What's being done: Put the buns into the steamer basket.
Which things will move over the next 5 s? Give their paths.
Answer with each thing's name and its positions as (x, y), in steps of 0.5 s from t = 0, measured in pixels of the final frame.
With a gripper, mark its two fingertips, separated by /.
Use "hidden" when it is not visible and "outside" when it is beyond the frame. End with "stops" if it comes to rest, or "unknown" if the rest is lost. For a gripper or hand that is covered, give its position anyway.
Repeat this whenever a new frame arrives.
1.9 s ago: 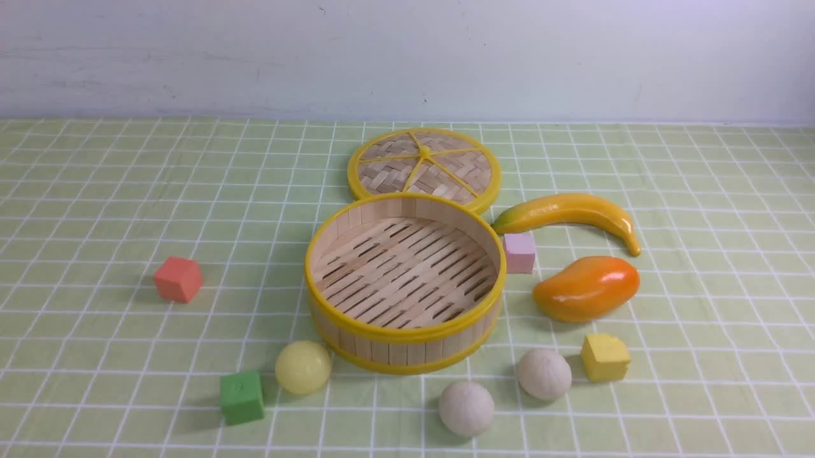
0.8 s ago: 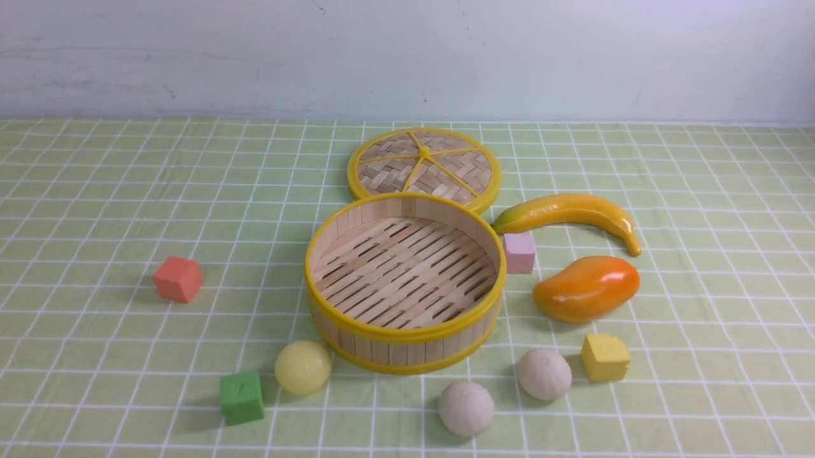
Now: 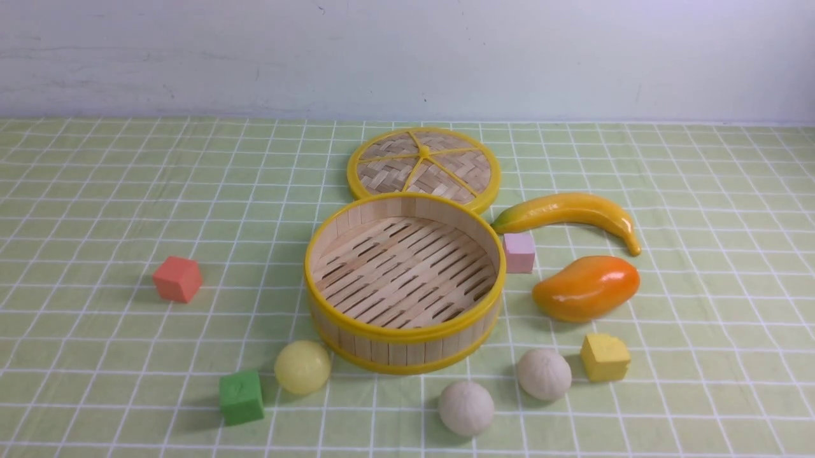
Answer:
yellow bun: (303, 368) (303, 368) (303, 368) (303, 368) (303, 368) (303, 368) (302, 372) (301, 374) (292, 364) (336, 234) (352, 268)
robot's left gripper: outside outside (104, 292)/(131, 274) (274, 342)/(303, 345) (282, 354)/(308, 360) (299, 343)/(324, 348) (294, 350)/(319, 355) (294, 360)/(318, 366) (293, 353)/(293, 353) (334, 221)/(334, 221) (346, 258)/(364, 260)

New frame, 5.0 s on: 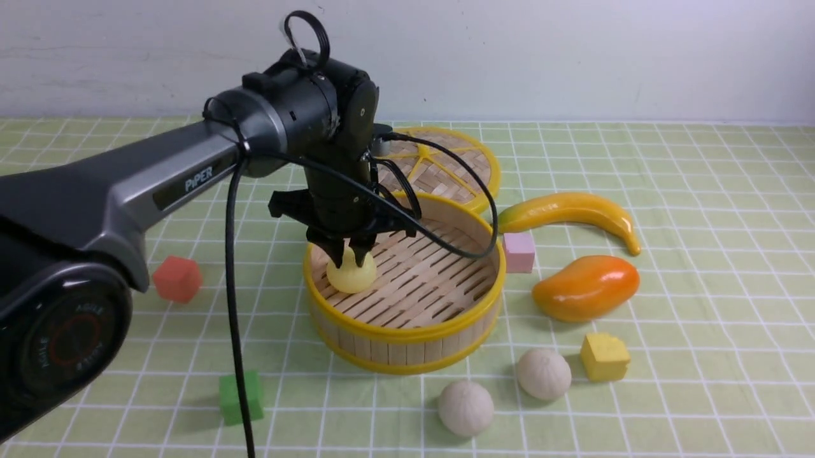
robot's left gripper: (346, 258)/(364, 260) (263, 109)/(335, 111) outside outside outside outside outside stops

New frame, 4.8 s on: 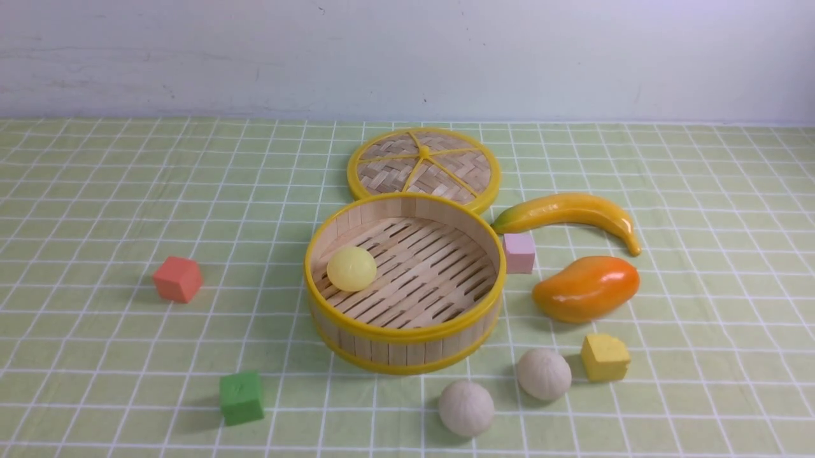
white bun: (544, 374) (544, 374) (544, 374) (544, 375) (516, 330) (475, 261) (442, 235) (441, 262) (441, 265) hidden hidden
white bun: (466, 408) (466, 408) (466, 408) (466, 408) (466, 408) (466, 408) (466, 408) (466, 408) (466, 408) (467, 410) (460, 390)
robot's right gripper: outside (753, 193)/(777, 196) (568, 324)/(590, 315) (530, 370)/(556, 356) (536, 375)/(550, 367) (516, 270)/(519, 269) (443, 231)/(446, 230) (431, 250)/(465, 241) (458, 319)/(505, 303) (437, 401)/(480, 377) (461, 406)/(465, 404)

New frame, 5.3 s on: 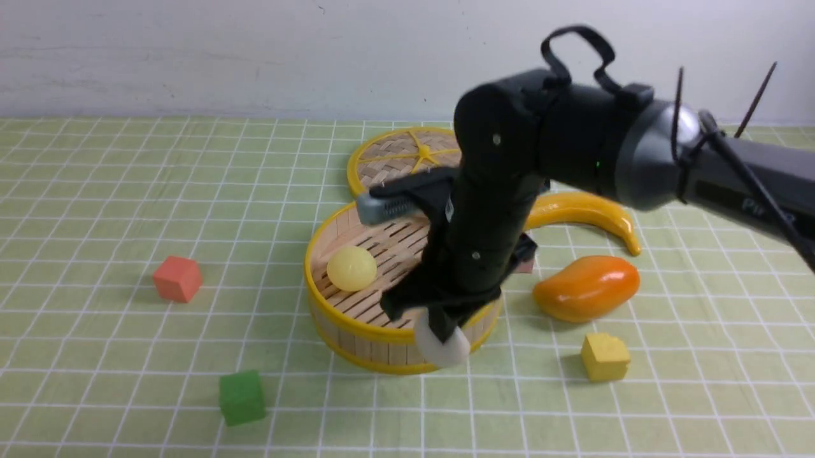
white bun: (442, 338) (395, 297) (402, 296) stops
robot's right gripper: (440, 339)/(444, 337) (383, 280)/(390, 277) (376, 286)/(428, 265) (459, 136)/(509, 119) outside outside outside outside stops

